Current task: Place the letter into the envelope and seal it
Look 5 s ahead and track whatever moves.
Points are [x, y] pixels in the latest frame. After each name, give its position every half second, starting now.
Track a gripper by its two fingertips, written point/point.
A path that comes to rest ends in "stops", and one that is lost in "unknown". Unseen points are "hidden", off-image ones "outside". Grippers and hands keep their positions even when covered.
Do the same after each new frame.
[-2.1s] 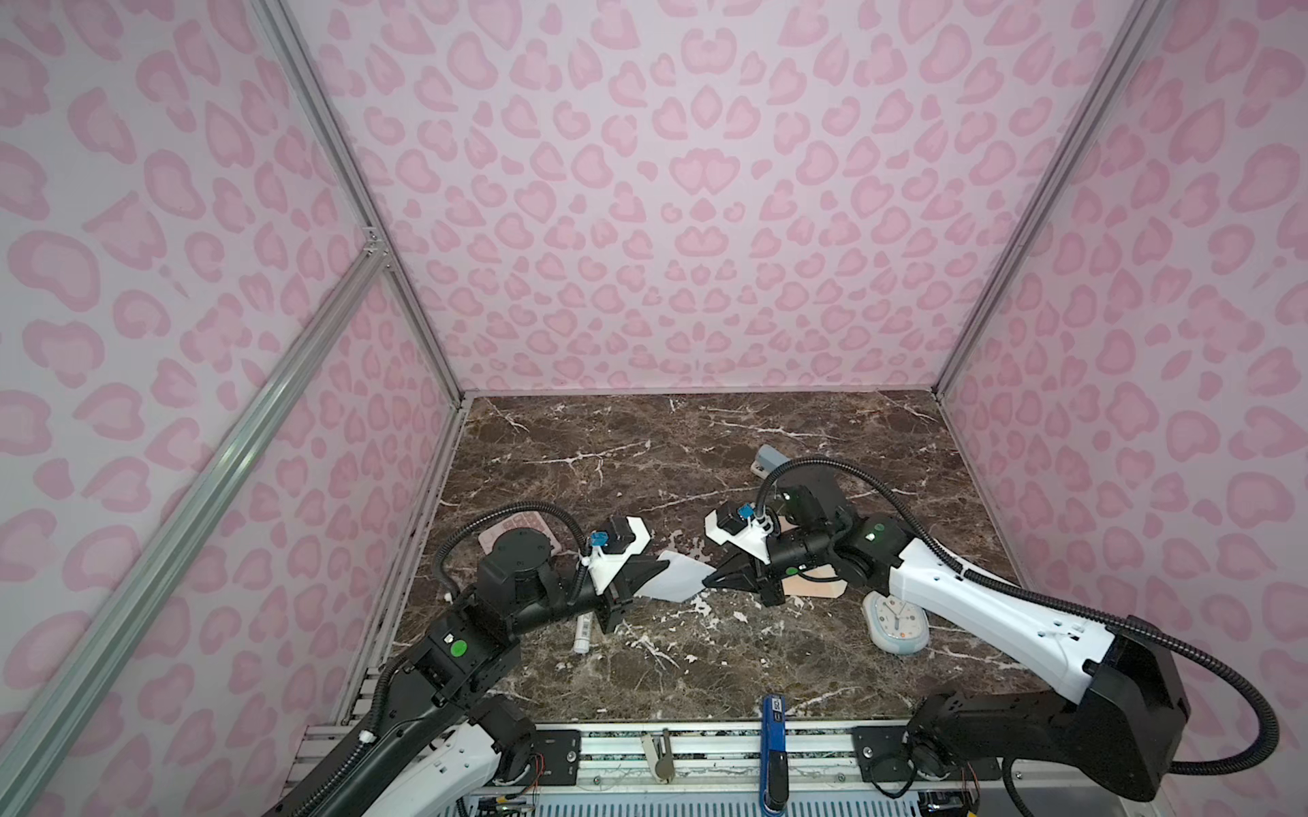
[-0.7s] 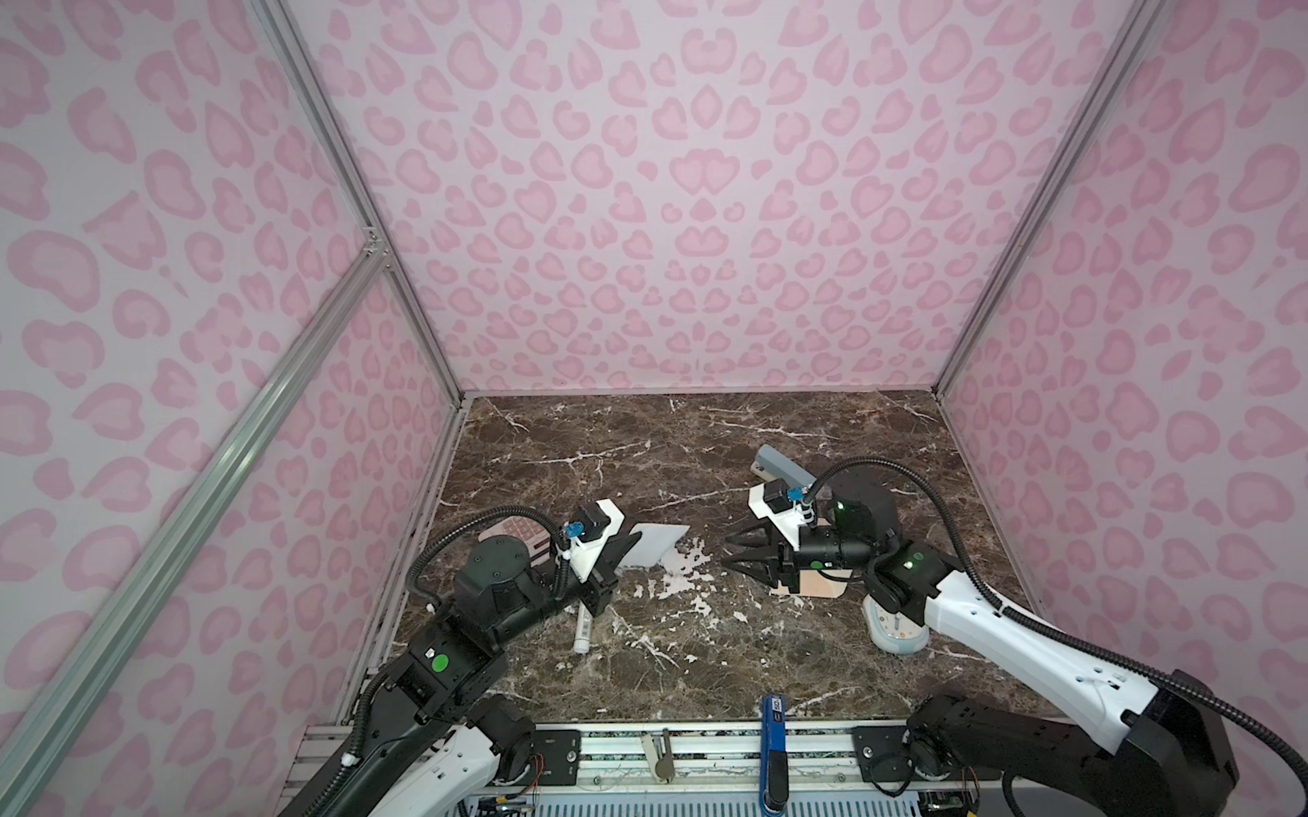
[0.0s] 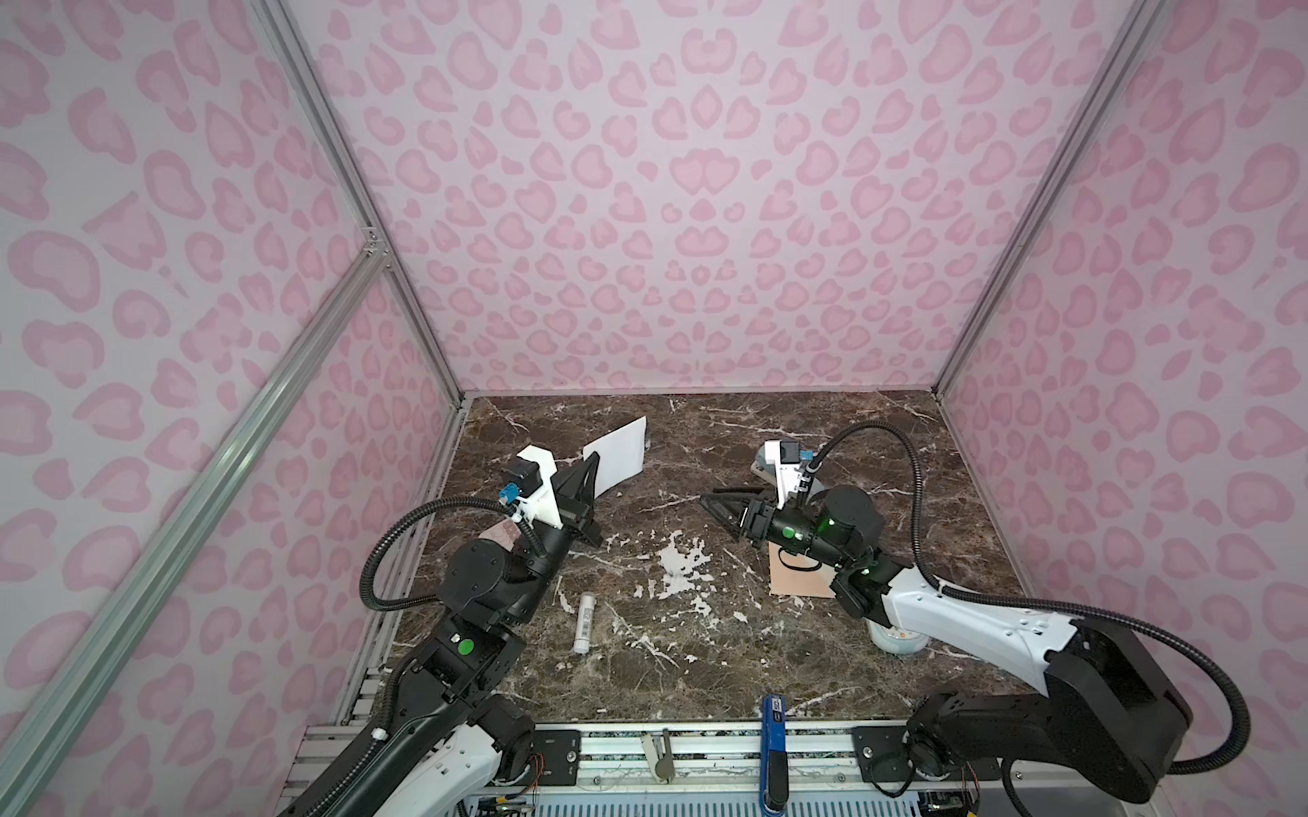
white folded letter: [615, 455] [624, 450] [632, 445] [636, 445] [636, 447] [627, 445] [631, 445] [632, 445] [633, 445] [642, 470] [647, 507]
robot's left gripper: [597, 454]/[598, 454] [606, 443]/[607, 443] [608, 443]/[609, 443] [609, 444]/[610, 444] [605, 447]/[606, 447] [604, 445]/[604, 445] [607, 444]/[608, 444] [606, 444]/[606, 444] [602, 447]/[606, 447] [546, 464]/[595, 460] [512, 495]/[570, 488]
robot's right gripper: [701, 498]/[712, 492] [684, 488]/[684, 486] [660, 474]/[658, 470] [645, 460]/[642, 457] [647, 456]/[645, 454] [666, 452]/[663, 451] [662, 440]/[657, 440] [657, 443]/[653, 443] [660, 445]/[659, 445] [688, 455]/[688, 455] [665, 500]/[665, 500]

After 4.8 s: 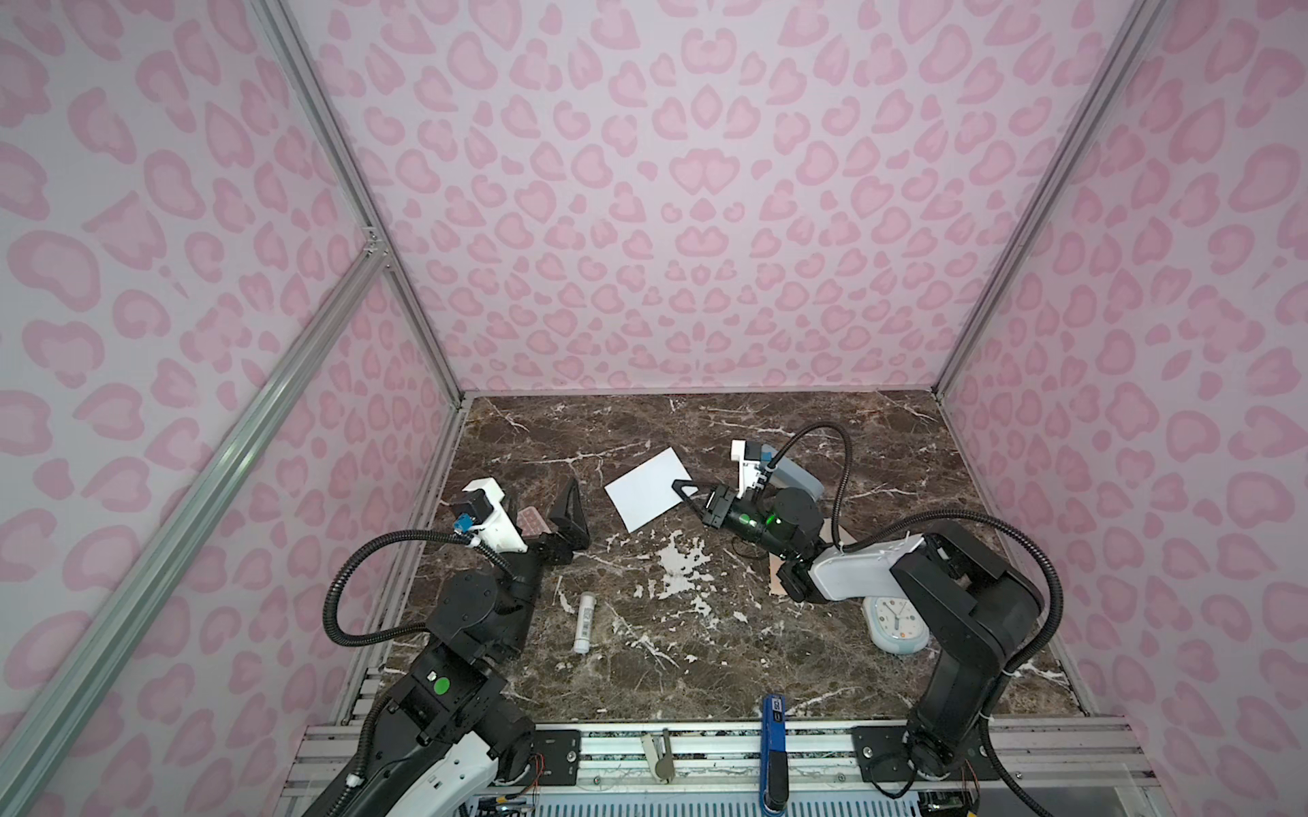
white folded letter: [648, 488] [646, 535] [651, 552] stops
robot's left gripper: [518, 486]/[574, 480] [519, 497]/[577, 492] [528, 496]/[586, 494] [535, 496]/[592, 495] [540, 491]/[597, 491] [545, 492]/[604, 493] [609, 510]/[659, 515] [684, 522]/[725, 528] [694, 522]/[734, 529] [698, 528]/[736, 534] [708, 532]/[744, 538]
robot's right gripper: [674, 484]/[674, 484] [663, 524]/[663, 524] [663, 537]/[663, 537] [666, 538]/[668, 538] [663, 538]/[683, 532] [702, 511]/[731, 502] [820, 507]/[851, 513] [853, 537]/[882, 552] [836, 552]/[862, 566] [831, 557]/[850, 568] [835, 562]/[843, 566]

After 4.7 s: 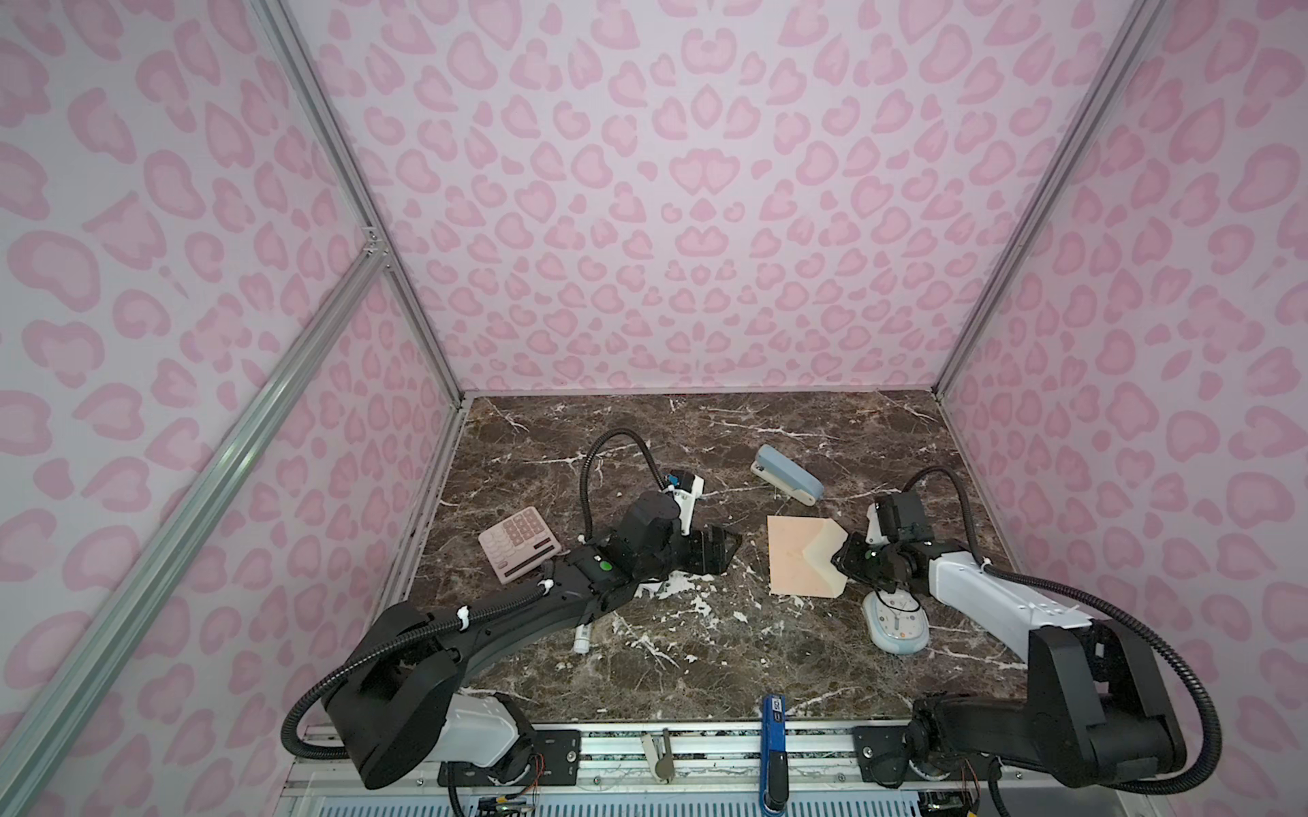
peach envelope: [809, 556] [807, 549] [809, 543] [813, 549] [744, 566] [725, 593] [723, 607] stops
robot's left gripper: [703, 533]/[741, 539] [709, 531]/[746, 537] [708, 529]/[745, 535] [678, 520]/[718, 529] [635, 523]/[679, 530] [627, 529]/[672, 535] [624, 529]/[670, 535] [624, 532]/[669, 537] [621, 532]/[667, 537] [600, 536]/[645, 538] [570, 559]/[617, 555]
robot's right gripper: [833, 560]/[847, 568] [835, 563]/[840, 566] [838, 549]/[839, 549] [825, 551]/[826, 551] [763, 567]/[764, 567] [749, 597]/[750, 597] [753, 611]/[754, 611] [751, 606]/[768, 609] [766, 578]/[787, 583] [744, 552]/[766, 557] [670, 552]/[688, 558]

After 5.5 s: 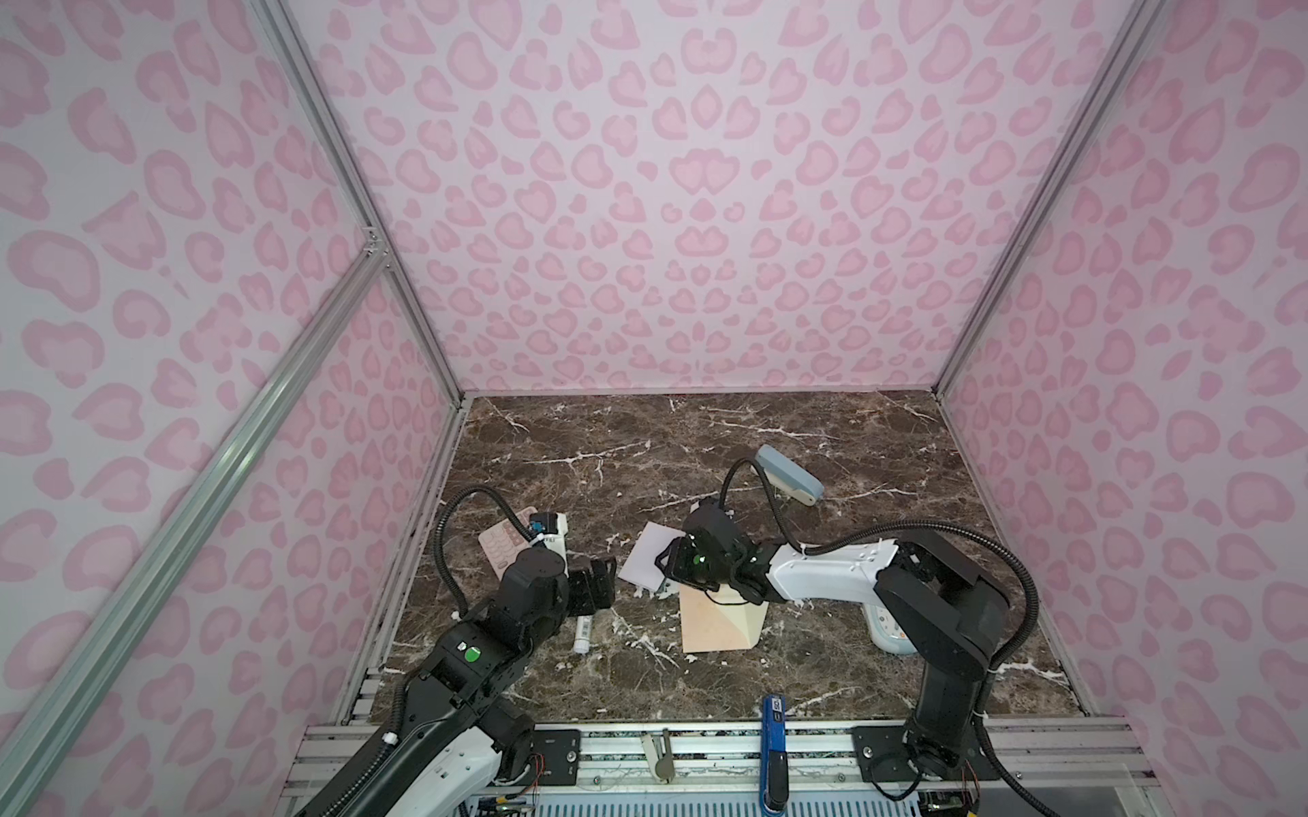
white folded letter: [652, 558] [652, 558] [652, 558] [650, 556] [649, 555] [652, 544] [662, 525] [687, 514] [711, 505] [707, 511] [699, 511]
robot's left gripper: [567, 565]/[614, 560] [568, 564]/[615, 559] [568, 566]/[615, 561] [569, 568]/[615, 563] [571, 570]/[616, 565] [571, 568]/[617, 563] [568, 544]/[612, 538] [622, 519]/[651, 519] [669, 503]/[690, 505] [684, 491]/[700, 491] [699, 491]/[711, 494]
robot's right gripper: [656, 561]/[672, 568] [655, 561]/[670, 568] [654, 558]/[668, 566] [655, 558]/[662, 562] [658, 559]/[658, 559] [655, 543]/[656, 543] [662, 514]/[663, 514] [708, 502]/[708, 503] [722, 511]/[723, 511] [722, 516]/[722, 517] [714, 522]/[715, 522]

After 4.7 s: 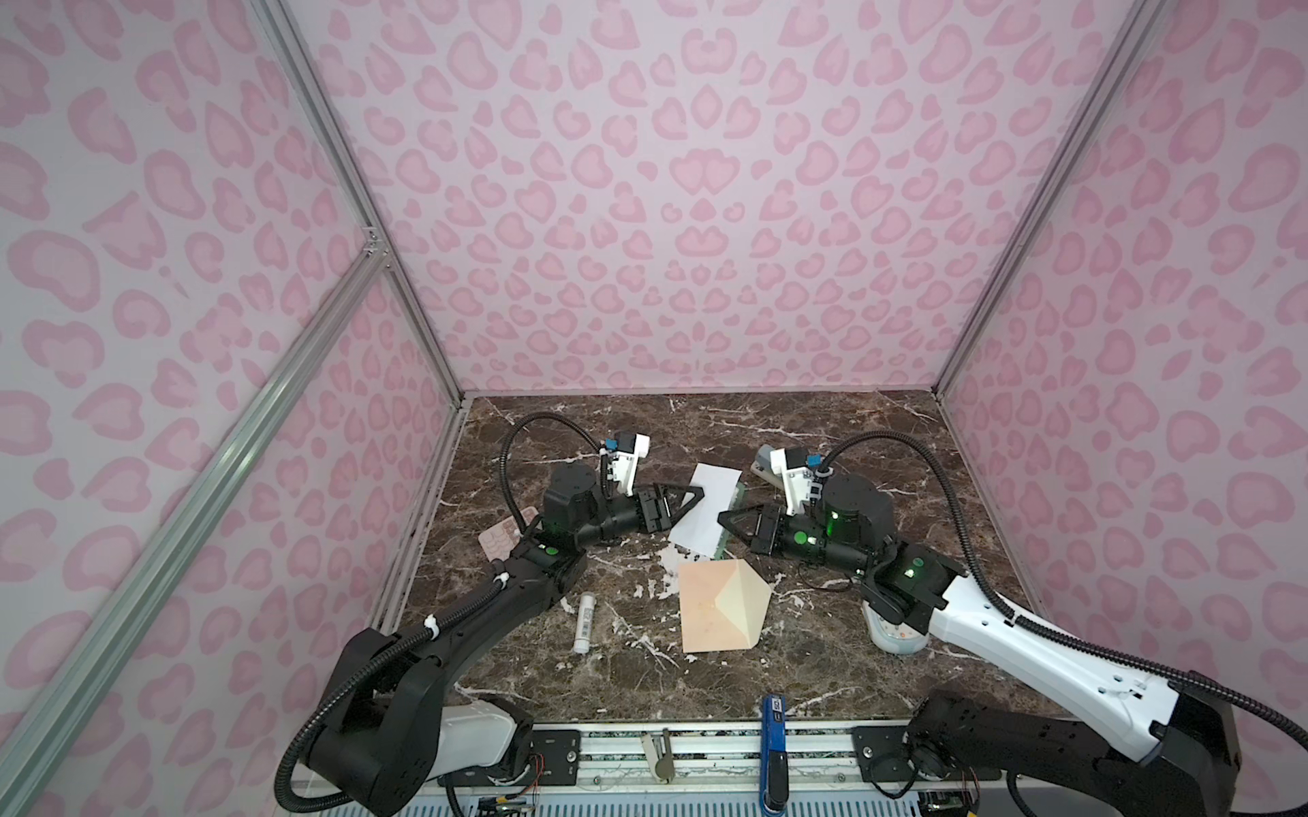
white folded letter: [705, 511] [695, 511] [697, 514] [697, 517] [697, 509] [701, 507] [701, 507] [704, 513] [722, 521] [743, 554] [758, 579]
robot's left gripper: [687, 494]/[703, 494] [701, 493]/[709, 495] [700, 496]/[705, 497] [701, 499]/[701, 499] [699, 490]/[699, 490] [702, 487]/[702, 487] [702, 488]/[702, 488] [697, 493]/[701, 495] [658, 491]/[682, 497] [643, 560]/[669, 562] [678, 584]/[695, 584]
robot's right gripper: [719, 517]/[720, 517] [716, 524]/[717, 524] [717, 527]/[717, 527] [715, 529]/[726, 532] [710, 535]/[722, 536] [697, 527]/[702, 528] [694, 525]/[694, 525] [695, 527]/[695, 528] [720, 528]/[720, 528] [751, 578]/[752, 578] [755, 595]/[756, 595]

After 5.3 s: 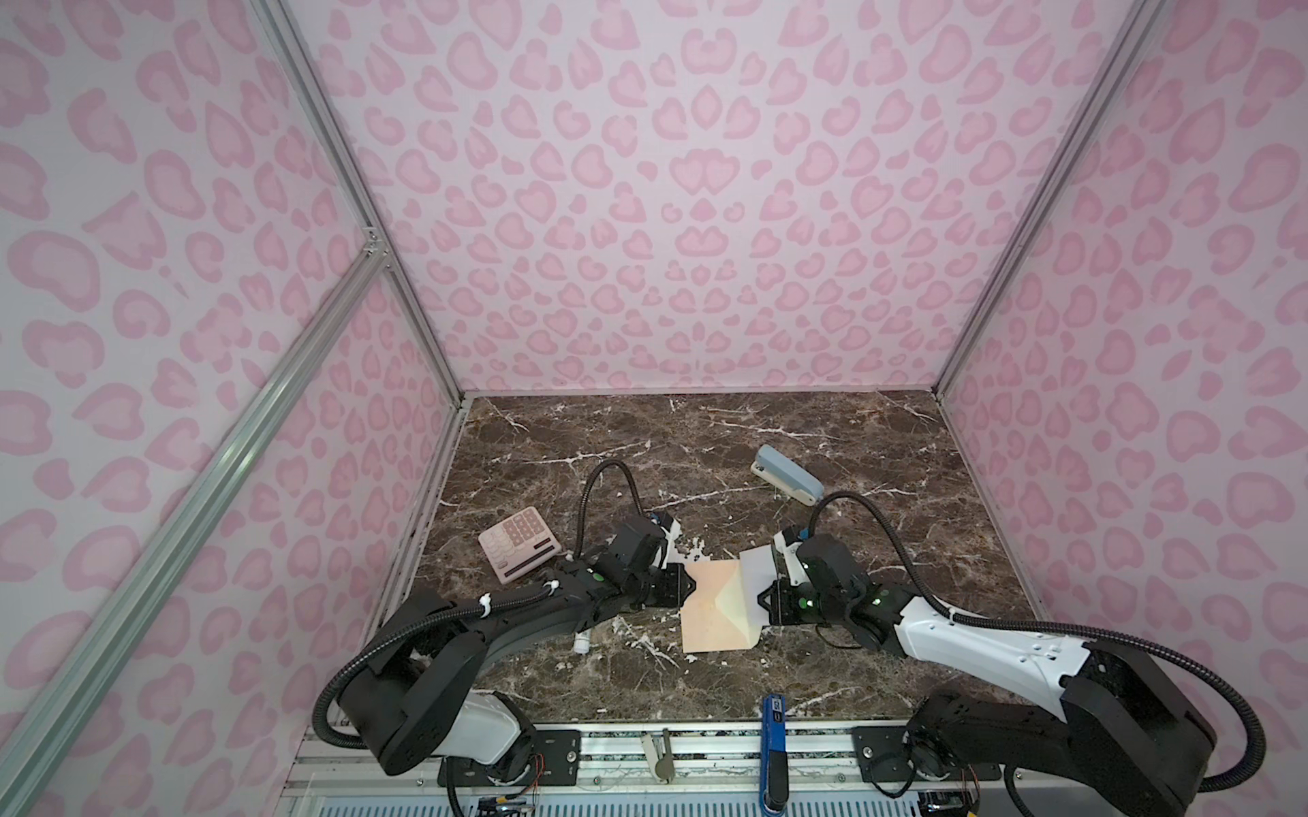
white folded letter: [760, 586] [766, 592] [766, 598] [765, 605] [763, 611] stops
robot's right gripper: [759, 600]/[759, 600] [764, 606]/[765, 606] [763, 612]/[764, 612] [765, 616]/[765, 616] [762, 626]/[763, 626] [759, 631]/[760, 631] [759, 634]/[760, 634] [763, 637]/[764, 637] [765, 639]/[765, 640] [757, 635]/[758, 636] [768, 632]/[769, 632]

